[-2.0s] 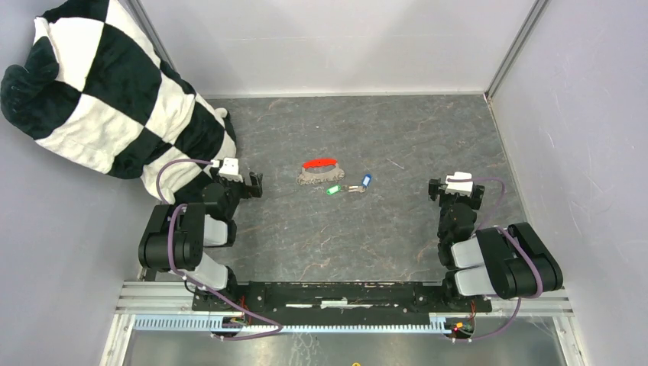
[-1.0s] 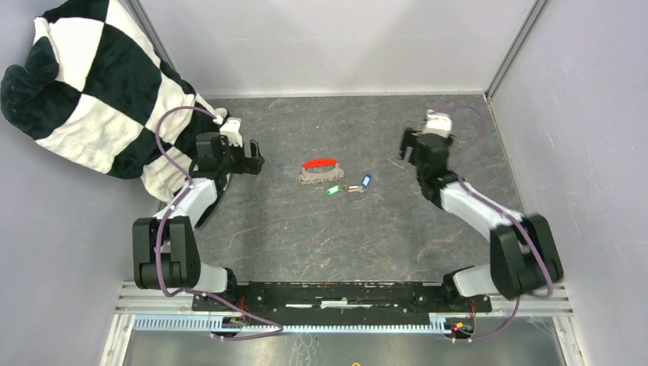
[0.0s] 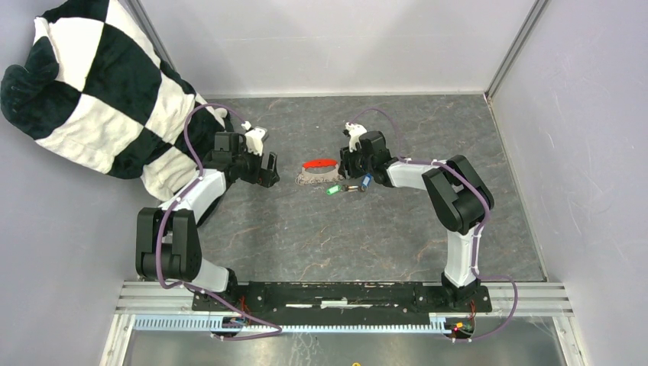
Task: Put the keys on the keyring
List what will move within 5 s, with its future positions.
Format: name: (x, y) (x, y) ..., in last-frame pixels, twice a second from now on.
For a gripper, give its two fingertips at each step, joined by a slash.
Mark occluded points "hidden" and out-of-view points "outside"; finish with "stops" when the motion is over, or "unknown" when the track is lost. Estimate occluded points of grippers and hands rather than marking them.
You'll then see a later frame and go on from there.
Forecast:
metal keyring holder with red handle: (321, 172) (321, 172) (319, 171) (314, 179) (309, 193) (298, 201) (297, 211) (298, 217) stops
robot's left gripper: (257, 171)/(278, 178) (259, 172)/(280, 180) (261, 170)/(281, 179) (268, 156)/(287, 168) (278, 156)/(290, 176) (287, 176)/(293, 197) (293, 192)/(294, 202) (289, 188)/(290, 205) (290, 196)/(291, 201) stops
robot's right gripper: (340, 171)/(348, 167) (340, 177)/(346, 174) (341, 174)/(341, 174) (335, 165)/(335, 165) (314, 174)/(314, 174) (300, 185)/(300, 185) (295, 193)/(295, 193) (296, 197)/(296, 197) stops

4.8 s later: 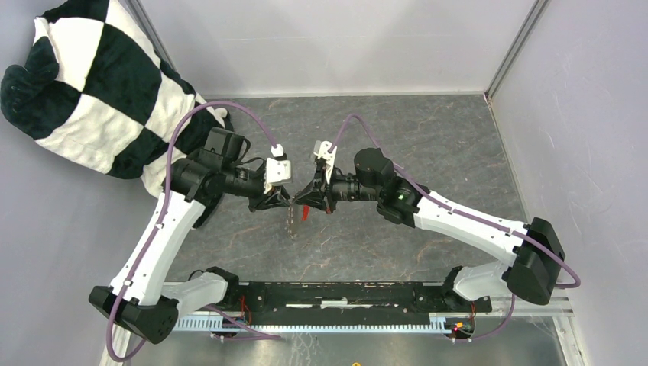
metal keyring holder with red handle: (297, 215) (294, 218) (290, 227) (299, 223) (308, 219) (310, 216) (316, 206) (316, 204) (313, 195) (314, 212) (311, 215)
robot's left gripper: (290, 199)/(290, 204) (291, 204)/(291, 204) (288, 213)/(288, 213) (293, 215)/(293, 215) (302, 202)/(302, 202) (312, 196)/(312, 196) (310, 191)/(310, 191) (307, 194)/(307, 194) stops
robot's right gripper: (295, 200)/(295, 200) (294, 204)/(295, 202) (315, 210)/(319, 192) (313, 224)/(315, 202) (311, 217)/(315, 202) (323, 204)/(329, 186) (316, 198)/(322, 178) (318, 199)/(320, 185) (318, 202)/(319, 190) (317, 200)/(318, 184) (316, 192)/(318, 178)

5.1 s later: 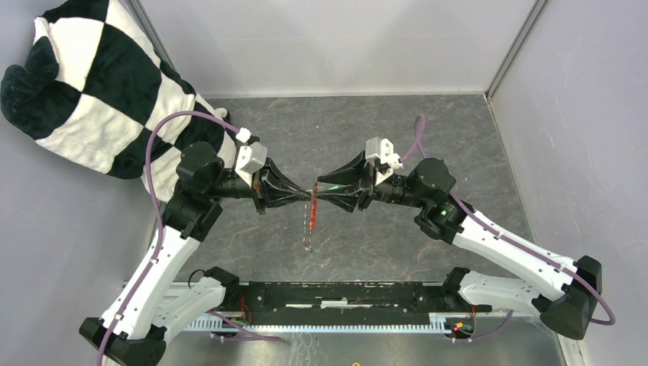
metal keyring holder with red handle: (311, 215) (317, 201) (323, 195) (320, 223) (318, 246) stops
robot's left gripper: (311, 197)/(311, 197) (311, 195)/(311, 195) (313, 191)/(313, 199) (310, 193)/(310, 199) (301, 211)/(300, 221) (292, 225)/(290, 236) (292, 227)/(292, 238) (296, 227)/(297, 236) (299, 232)/(299, 235) (302, 234)/(302, 236) (300, 237)/(300, 238)
robot's right gripper: (316, 191)/(318, 178) (314, 190)/(315, 186) (313, 186)/(313, 186) (319, 195)/(319, 195) (331, 219)/(338, 208) (350, 251)/(361, 244) (346, 238)/(357, 231) (347, 241)/(359, 235) (341, 252)/(351, 249) (335, 249)/(343, 248) (334, 240)/(341, 240)

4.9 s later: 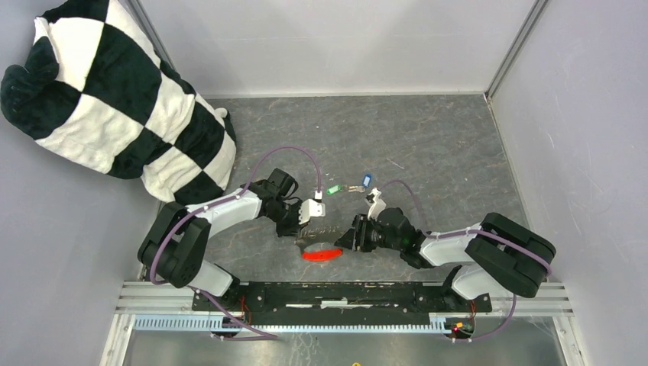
metal keyring holder with red handle: (321, 244) (321, 234) (321, 234) (321, 234) (321, 232) (320, 232) (320, 233) (324, 237) (326, 227) (324, 220) (325, 214)
robot's left gripper: (301, 237)/(301, 237) (300, 241)/(300, 241) (299, 237)/(299, 237) (304, 226)/(304, 229) (307, 231)/(307, 235) (309, 213)/(309, 227) (312, 215)/(311, 232) (313, 228)/(313, 228) (318, 218)/(318, 218) (322, 213)/(322, 213) (323, 205)/(323, 205)
robot's right gripper: (334, 243)/(342, 243) (333, 215)/(342, 215) (348, 236)/(360, 237) (334, 240)/(345, 243) (330, 230)/(341, 234) (339, 233)/(350, 235) (343, 236)/(354, 238) (345, 235)/(356, 238) (347, 236)/(357, 239) (341, 232)/(352, 234) (324, 222)/(342, 214)

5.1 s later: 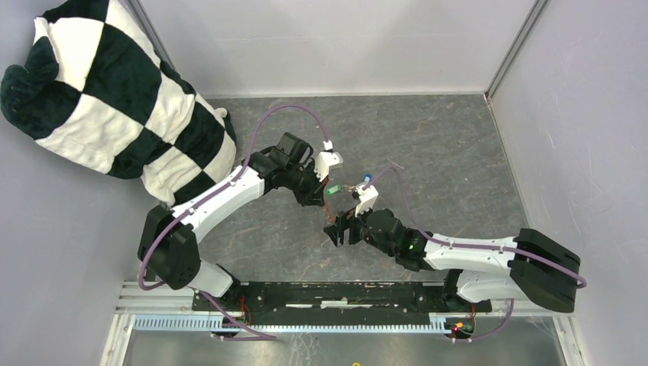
metal keyring holder with red handle: (328, 210) (328, 208) (330, 204) (325, 202) (318, 212) (315, 219) (317, 213) (320, 211) (322, 211) (314, 219) (304, 211)
robot's left gripper: (324, 204)/(324, 204) (325, 203)/(325, 203) (327, 194)/(331, 199) (303, 147)/(315, 172) (295, 182)/(296, 204) (294, 196)/(293, 213) (298, 198)/(299, 231) (311, 204)/(311, 211) (311, 210)/(311, 210) (304, 216)/(304, 216) (295, 202)/(295, 202)
robot's right gripper: (325, 227)/(344, 217) (327, 220)/(339, 211) (332, 208)/(332, 208) (340, 208)/(340, 208) (335, 224)/(335, 224) (331, 228)/(331, 228) (335, 222)/(335, 222) (338, 218)/(338, 218) (334, 220)/(337, 197) (317, 220)/(316, 190) (320, 227)/(318, 197)

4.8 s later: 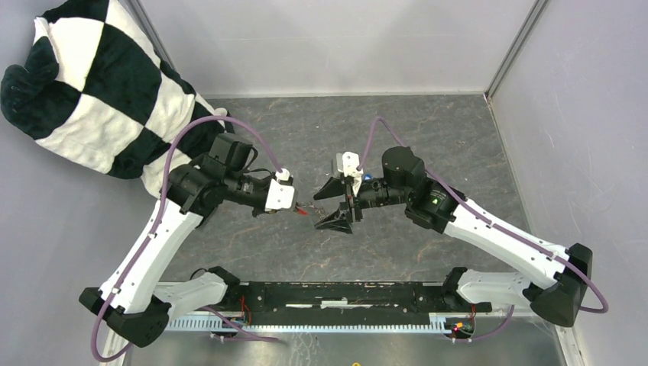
robot's right gripper: (316, 224)/(315, 198) (317, 225)/(315, 195) (304, 241)/(298, 215) (308, 242)/(302, 219) (311, 224)/(311, 198) (308, 212)/(309, 204) (303, 213)/(304, 204) stops

